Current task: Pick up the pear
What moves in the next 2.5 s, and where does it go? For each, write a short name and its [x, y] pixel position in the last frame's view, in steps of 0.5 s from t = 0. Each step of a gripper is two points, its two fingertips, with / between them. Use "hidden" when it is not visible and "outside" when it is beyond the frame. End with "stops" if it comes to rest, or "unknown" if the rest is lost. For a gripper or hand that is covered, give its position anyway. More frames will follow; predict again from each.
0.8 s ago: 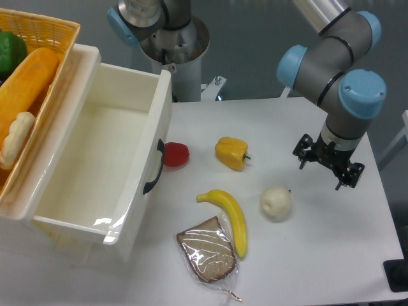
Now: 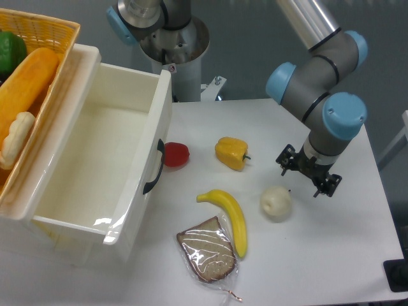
pale cream pear: [276, 203] [275, 202] [274, 202] [281, 198] [294, 191] [307, 183]
robot gripper: [282, 175]/[315, 196] [272, 181]/[303, 203] [262, 186]/[291, 210] [265, 186]/[293, 209] [277, 181]/[307, 202] [290, 176]/[321, 195]

